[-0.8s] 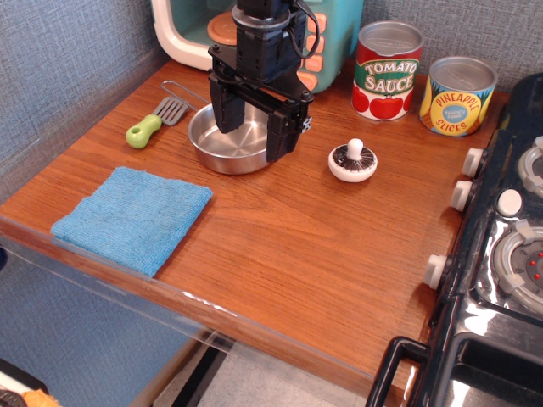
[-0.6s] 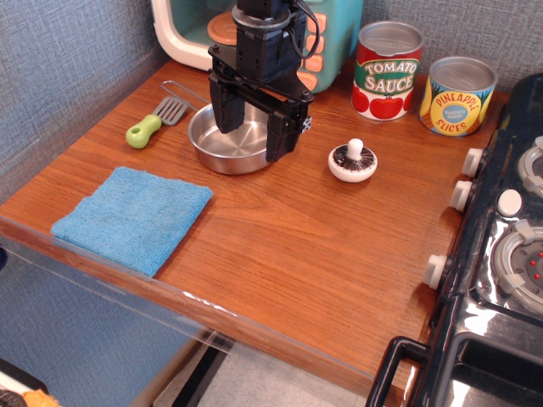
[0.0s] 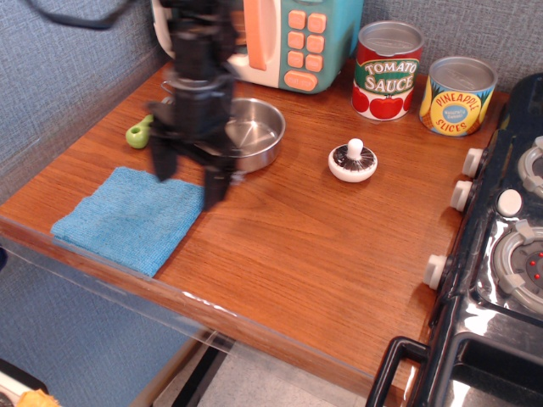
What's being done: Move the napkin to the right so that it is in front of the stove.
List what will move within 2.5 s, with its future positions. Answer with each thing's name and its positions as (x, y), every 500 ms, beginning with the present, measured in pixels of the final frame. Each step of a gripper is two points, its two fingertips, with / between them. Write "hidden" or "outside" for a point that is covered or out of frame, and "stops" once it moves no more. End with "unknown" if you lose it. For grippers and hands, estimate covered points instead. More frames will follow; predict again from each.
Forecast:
blue cloth napkin: (133, 220) (133, 220) (133, 220) (173, 227) (271, 248) (322, 262)
black robot gripper: (164, 179)/(211, 208) (106, 196)/(151, 224) (112, 212)/(154, 237) (149, 218)/(196, 244) (245, 236)/(297, 264) (294, 245)/(349, 276)

